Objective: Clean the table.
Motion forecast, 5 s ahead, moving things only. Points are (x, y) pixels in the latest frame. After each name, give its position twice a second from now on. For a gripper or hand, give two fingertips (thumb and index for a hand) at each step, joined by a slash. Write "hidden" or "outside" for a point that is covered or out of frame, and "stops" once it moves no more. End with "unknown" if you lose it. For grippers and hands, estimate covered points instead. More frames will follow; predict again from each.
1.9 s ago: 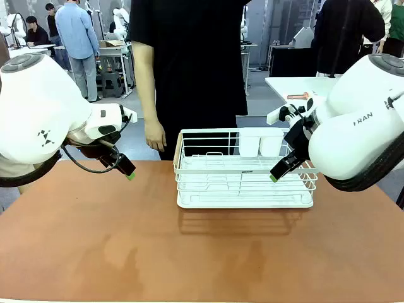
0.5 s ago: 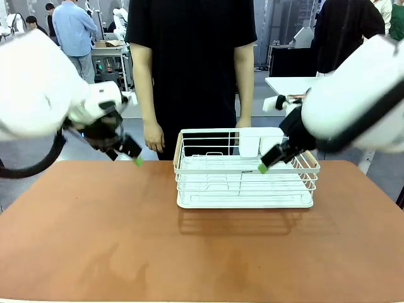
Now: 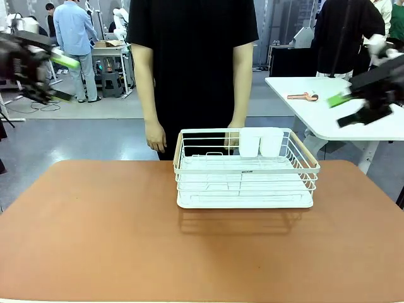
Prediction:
pink lint roller: (305, 96) (305, 96) (305, 96) (305, 96) (309, 91) (313, 86) (317, 81) (289, 81) (262, 81) (249, 84) (293, 98)
hand on the left: (166, 146)/(163, 153) (165, 146)/(162, 151) (161, 147)/(158, 153) (161, 150)/(159, 157) (191, 138)/(188, 145) (222, 127)/(218, 134) (252, 115)/(247, 122) (221, 112)/(220, 120) (190, 108)/(194, 117) (164, 111)/(171, 120) (159, 137)/(160, 144)
hand on the right: (225, 144)/(229, 150) (232, 141)/(234, 147) (221, 140)/(223, 146) (225, 131)/(227, 137) (255, 114)/(255, 120) (284, 97)/(282, 102) (314, 80)/(309, 85) (288, 79)/(284, 86) (261, 78)/(258, 88) (249, 79)/(249, 91) (296, 90)/(302, 98)
robot's left gripper: (77, 71)/(74, 101) outside outside outside stops
robot's right gripper: (336, 124)/(328, 105) outside outside outside stops

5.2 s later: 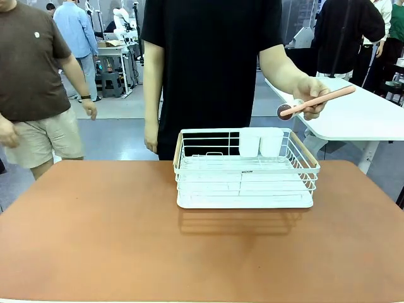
hand on the left: (157, 147)/(156, 153) (156, 150)/(154, 157) (150, 151)/(148, 157) (148, 152)/(146, 158) (147, 152)/(145, 158) stops
hand on the right: (315, 94)/(323, 102) (318, 94)/(327, 103) (312, 93)/(323, 102) (309, 89)/(321, 99) (310, 88)/(322, 98) (311, 88)/(323, 98) (312, 91)/(324, 101) (311, 92)/(323, 101) (311, 93)/(321, 103) (311, 93)/(319, 104) (310, 95)/(312, 108)
robot's right gripper: outside outside outside (380, 105)/(369, 66) (358, 106)/(347, 69) (340, 113)/(331, 76) (330, 115)/(323, 79) (321, 104)/(318, 91) (318, 101)/(317, 97) stops

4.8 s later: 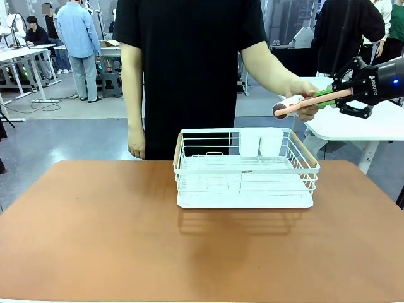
white wire dish rack: (246, 169) (246, 169) (246, 169) (243, 166) (203, 144) (183, 130) (175, 120) (167, 111) (167, 108) (179, 108) (184, 109)
pink lint roller: (307, 104) (307, 104) (307, 104) (307, 104) (307, 104) (307, 104) (307, 104) (307, 105) (315, 110) (316, 128) (312, 134)
hand on the left: (145, 152)/(143, 158) (144, 153)/(142, 159) (164, 154)/(164, 159) (172, 162)/(173, 169) (149, 129)/(145, 142) (137, 112)/(131, 127) (131, 104)/(126, 119) (125, 97)/(121, 111) (131, 93)/(126, 107) (141, 93)/(136, 106) (146, 95)/(140, 108)
hand on the right: (311, 93)/(316, 106) (309, 97)/(306, 112) (282, 131)/(286, 140) (289, 146)/(299, 153) (256, 133)/(267, 148) (236, 123)/(247, 140) (224, 114)/(233, 130) (213, 105)/(220, 121) (214, 102)/(220, 117) (226, 102)/(232, 117) (231, 104)/(237, 119)
robot's right gripper: (320, 103)/(318, 95) (319, 103)/(318, 95) (319, 103)/(318, 95) (319, 103)/(318, 95) (319, 103)/(318, 95) (319, 103)/(318, 95) (319, 103)/(318, 95) (319, 103)/(318, 95) (332, 100)/(327, 94) (323, 124)/(318, 122) (321, 127)/(316, 124)

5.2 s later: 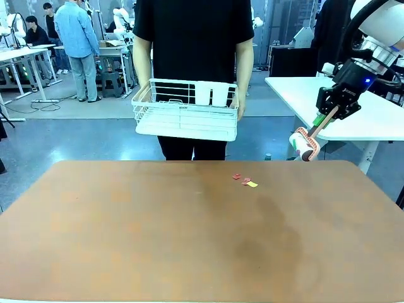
pink lint roller: (311, 137) (292, 160) (286, 165) (282, 169) (279, 173) (270, 177) (239, 177) (208, 177) (220, 172) (236, 166) (266, 163)
red paper scrap: (237, 177) (237, 177) (237, 177) (237, 177) (237, 177) (237, 177) hidden hidden (206, 170) (219, 166) (247, 164)
robot's right gripper: (321, 127)/(316, 125) (302, 150)/(297, 148) (297, 156)/(292, 153) (290, 166)/(286, 163) (290, 169)/(286, 166) (283, 170)/(279, 166) (224, 172)/(221, 169) (220, 172)/(216, 169) (226, 168)/(222, 165) (250, 156)/(245, 153) (281, 153)/(276, 150)

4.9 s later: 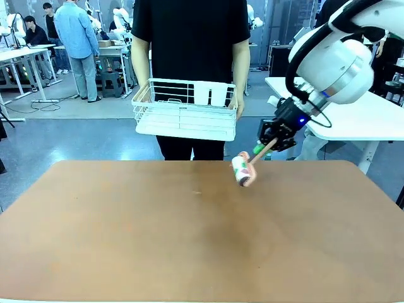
white wire dish rack: (186, 110) (186, 110) (187, 111) (192, 111) (198, 113) (192, 123) (183, 146) (183, 169) (184, 173) stops
pink lint roller: (249, 165) (335, 154) (352, 153) stops
red paper scrap: (231, 165) (310, 161) (326, 160) stops
hand on the left: (148, 96)/(142, 109) (148, 96)/(142, 109) (148, 97)/(142, 109) (152, 97)/(147, 110) (158, 99)/(154, 112) (153, 110)/(148, 123) (132, 131)/(127, 145) (124, 147)/(120, 159) (129, 141)/(125, 151) (148, 143)/(146, 151) (155, 146)/(153, 153)
hand on the right: (230, 105)/(237, 119) (231, 105)/(238, 119) (232, 105)/(240, 119) (237, 105)/(244, 118) (244, 108)/(250, 121) (243, 118)/(247, 131) (242, 133)/(245, 148) (250, 149)/(254, 164) (247, 142)/(252, 153) (250, 147)/(254, 156) (247, 150)/(251, 159)
robot's right gripper: (265, 155)/(260, 153) (358, 135)/(351, 134) (363, 137)/(356, 137) stops

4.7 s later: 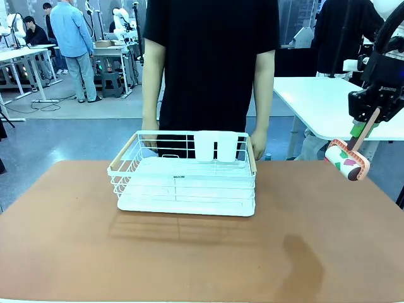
pink lint roller: (352, 152) (352, 152) (352, 152) (338, 147) (330, 146) (326, 156) (322, 169) (319, 179) (320, 181) (322, 187) (322, 190)
red paper scrap: (326, 160) (326, 160) (326, 160) hidden (319, 160) (316, 169) (313, 180) (311, 188) (311, 189) hidden hidden
red paper scrap: hidden hidden hidden hidden (335, 158) (332, 167) (329, 179) (326, 188) (327, 188) hidden hidden
yellow paper scrap: hidden hidden hidden (338, 155) (332, 154) (328, 163) (325, 175) (322, 184) (322, 185) hidden hidden
hand on the right: (252, 151)/(256, 159) (244, 150)/(247, 158) (236, 149)/(239, 158) (229, 147)/(232, 156) (225, 147)/(228, 155) stops
robot's right gripper: (363, 136)/(356, 135) (363, 136)/(356, 135) (363, 136)/(355, 135) (349, 136)/(342, 133) (338, 137)/(335, 133) (334, 158)/(332, 153) (327, 169)/(325, 163) (331, 176)/(326, 162) (334, 174)/(327, 158) (352, 164)/(339, 140) (356, 158)/(342, 134)

